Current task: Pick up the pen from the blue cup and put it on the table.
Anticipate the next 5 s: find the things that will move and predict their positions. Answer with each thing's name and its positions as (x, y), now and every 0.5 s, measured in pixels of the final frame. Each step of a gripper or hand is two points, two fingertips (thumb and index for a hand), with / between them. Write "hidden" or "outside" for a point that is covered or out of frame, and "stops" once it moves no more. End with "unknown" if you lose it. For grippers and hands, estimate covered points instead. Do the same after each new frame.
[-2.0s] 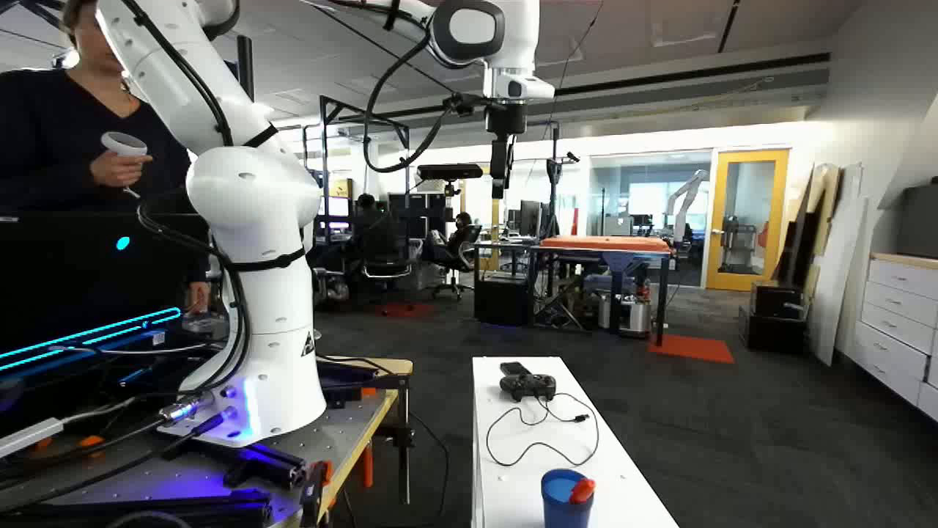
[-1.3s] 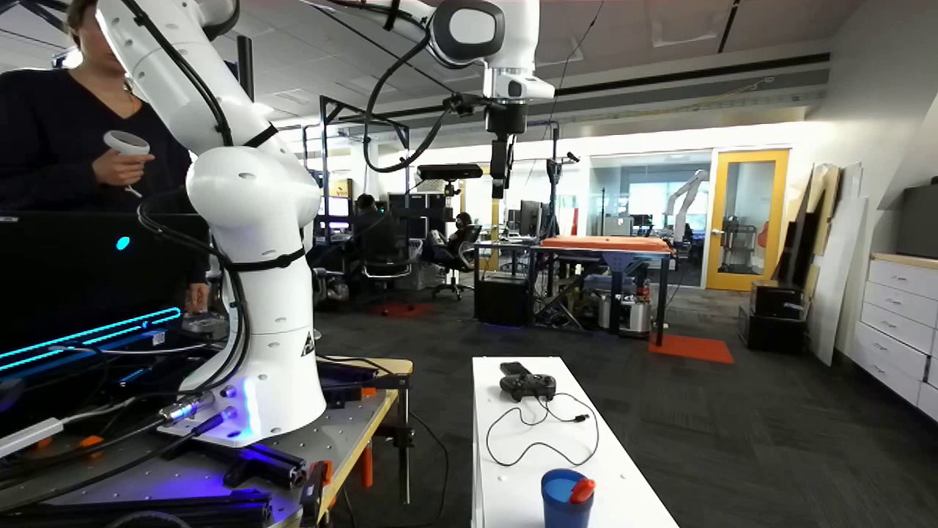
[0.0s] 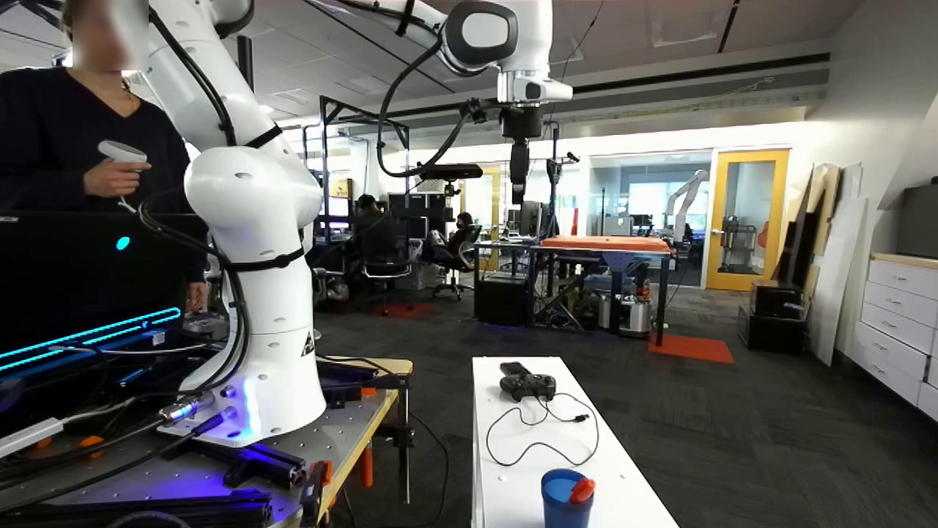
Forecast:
human hand on the left: (126, 158)/(150, 166) (106, 171)/(129, 179) (88, 188)/(111, 197) (113, 140)/(137, 148) (139, 93)/(162, 100) (148, 98)/(171, 105) (155, 111)/(177, 118) (166, 124)/(188, 131) (166, 134)/(188, 142) (159, 149)/(180, 158) (153, 166)/(174, 174)
gripper: (521, 204)/(523, 195) (544, 214)/(543, 206) (554, 232)/(553, 224) (546, 250)/(547, 242) (543, 253)/(546, 244) (542, 254)/(545, 246) (544, 270)/(545, 261) (542, 295)/(546, 285) (539, 322)/(548, 310) (554, 350)/(563, 335) (562, 392)/(572, 370)

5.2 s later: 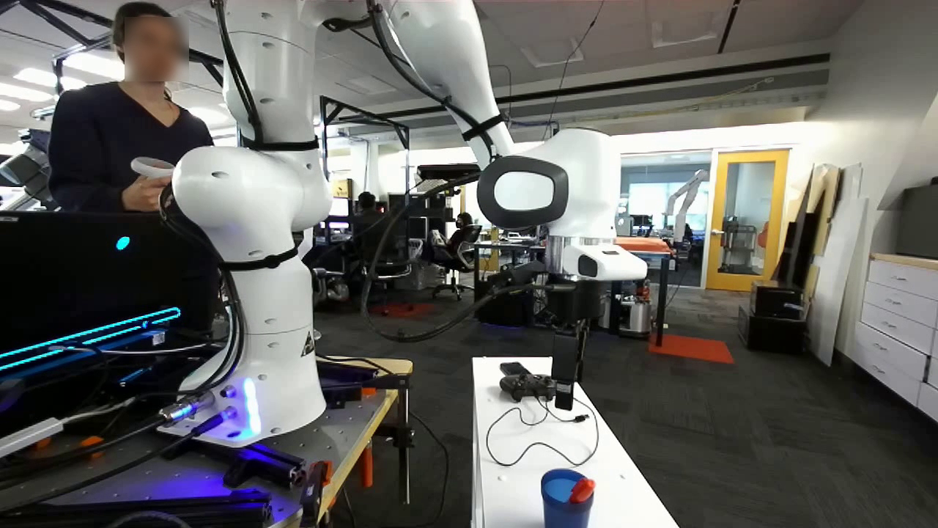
human hand on the left: (151, 173)/(171, 180) (151, 184)/(170, 191) (151, 194)/(169, 202) (159, 152)/(178, 160) (166, 109)/(188, 117) (170, 105)/(192, 113) (163, 106)/(185, 113) stops
gripper: (567, 408)/(576, 383) (569, 436)/(578, 405) (568, 459)/(576, 426) (576, 476)/(579, 439) (584, 486)/(586, 447) (583, 487)/(584, 448) (585, 503)/(586, 461) (596, 517)/(595, 473) (591, 521)/(593, 474) (589, 526)/(591, 485) (593, 517)/(594, 500)

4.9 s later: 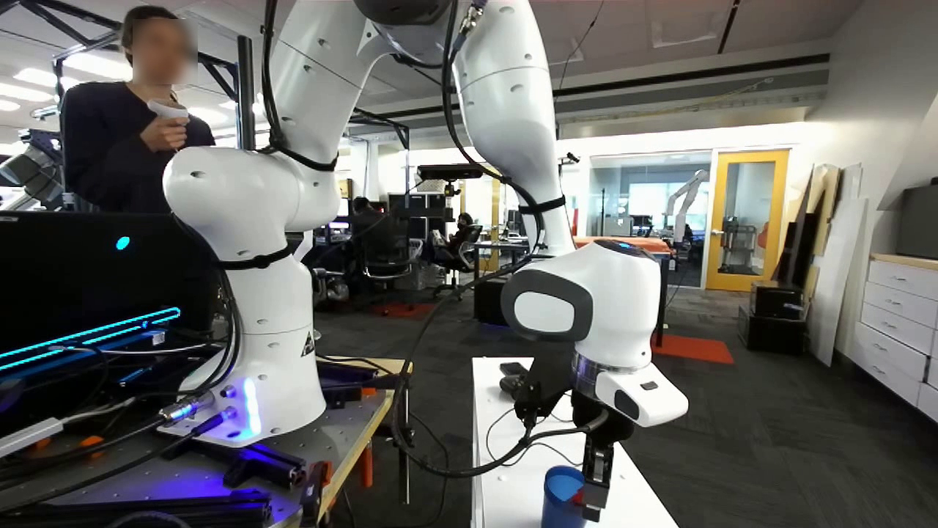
marker pen with red cap: (570, 513) (564, 513) (558, 513) (559, 507) (569, 497) (582, 485) (593, 474) (596, 471) (593, 487) (587, 510) (585, 527)
human hand on the left: (167, 113)/(188, 120) (164, 107)/(185, 114) (147, 101)/(166, 109) (146, 95)/(165, 101) (147, 86)/(166, 91) (149, 76)/(168, 81) (149, 69)/(168, 73) (150, 73)/(170, 78) (158, 88)/(180, 95) (170, 107)/(192, 117) (172, 116)/(194, 127)
gripper: (593, 519)/(594, 498) (591, 511)/(591, 499) (586, 509)/(587, 497) (584, 500)/(584, 488) (586, 490)/(586, 479) (608, 473)/(607, 463) (626, 452)/(624, 443) (631, 455)/(629, 445) (632, 472)/(630, 463) (620, 508)/(615, 497) outside

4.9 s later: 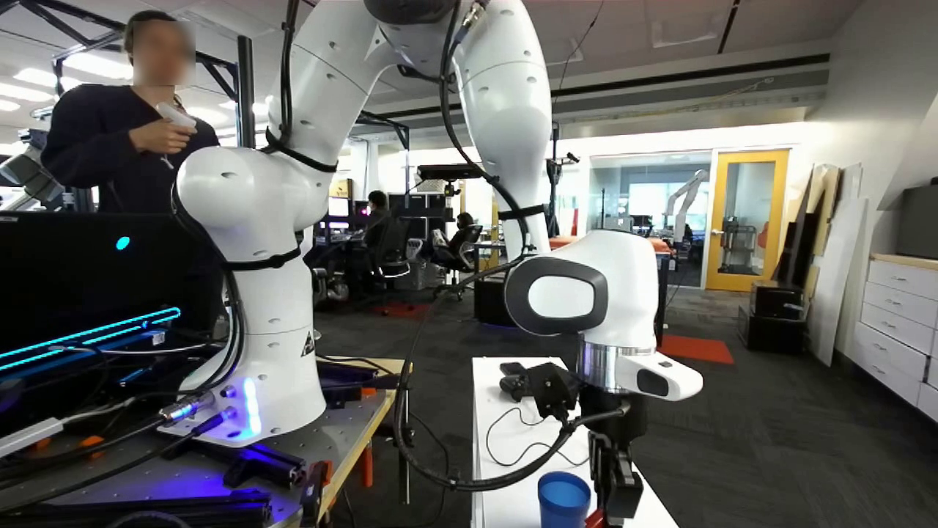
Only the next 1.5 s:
human hand on the left: (173, 119)/(195, 131) (169, 108)/(191, 117) (164, 98)/(186, 104) (161, 91)/(183, 95)

